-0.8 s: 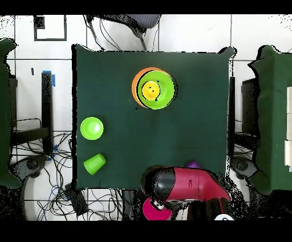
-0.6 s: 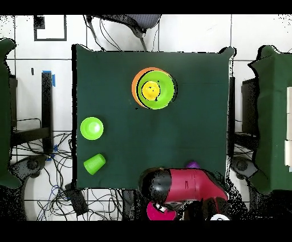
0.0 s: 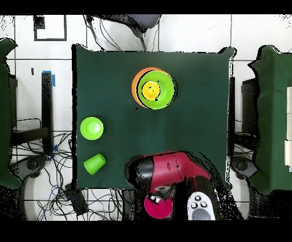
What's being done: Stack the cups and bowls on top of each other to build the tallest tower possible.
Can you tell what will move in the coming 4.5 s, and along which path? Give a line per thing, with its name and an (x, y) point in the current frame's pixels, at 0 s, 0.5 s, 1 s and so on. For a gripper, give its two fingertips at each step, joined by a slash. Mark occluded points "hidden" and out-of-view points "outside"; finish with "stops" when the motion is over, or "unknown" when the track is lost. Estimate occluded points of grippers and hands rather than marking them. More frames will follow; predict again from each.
pink bowl: (158, 205) (154, 191) (152, 179) (153, 166) (151, 160) (150, 154) (153, 144) (151, 139) (148, 139) (147, 138)
gripper: (166, 195)/(166, 195) (162, 180)/(162, 180) (161, 168)/(161, 168) (162, 158)/(162, 158) (158, 153)/(158, 153) (157, 148)/(157, 148) (162, 137)/(162, 137) (158, 131)/(158, 131) (155, 134)/(155, 134) (155, 133)/(155, 133)

